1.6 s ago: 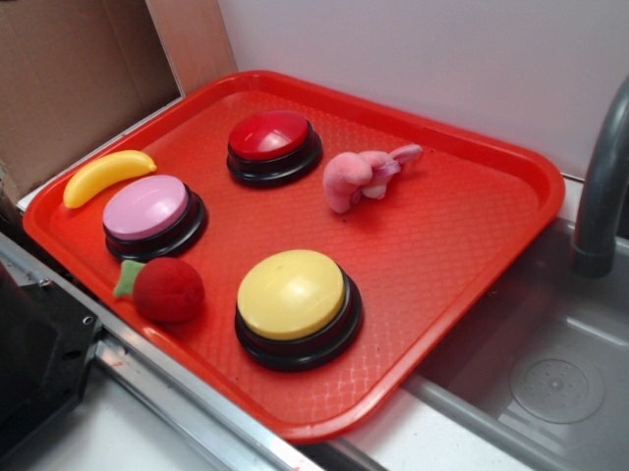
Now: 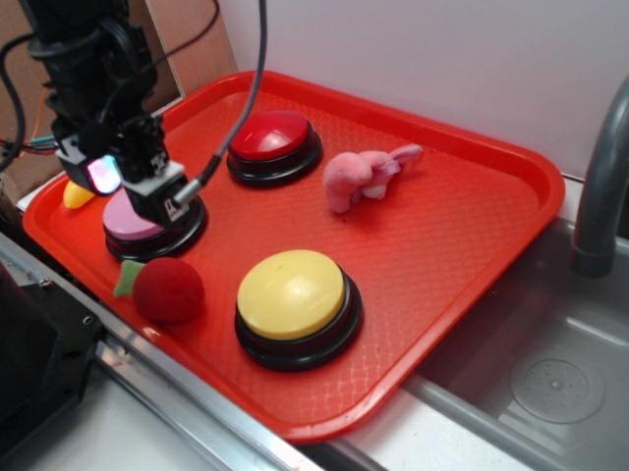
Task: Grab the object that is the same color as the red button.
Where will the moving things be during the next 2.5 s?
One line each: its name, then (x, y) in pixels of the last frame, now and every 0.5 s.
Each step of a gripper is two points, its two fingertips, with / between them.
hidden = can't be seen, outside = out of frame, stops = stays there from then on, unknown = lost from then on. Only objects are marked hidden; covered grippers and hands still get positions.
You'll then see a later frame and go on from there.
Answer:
red plush fruit with green leaf: (162, 289) (162, 289) (162, 289) (163, 287) (165, 274) (168, 245)
robot's right gripper: (131, 198)/(186, 222) (137, 260)/(193, 289) (144, 302)/(202, 330) (151, 300)/(198, 318) (160, 291)/(197, 307) (165, 243)/(196, 264)

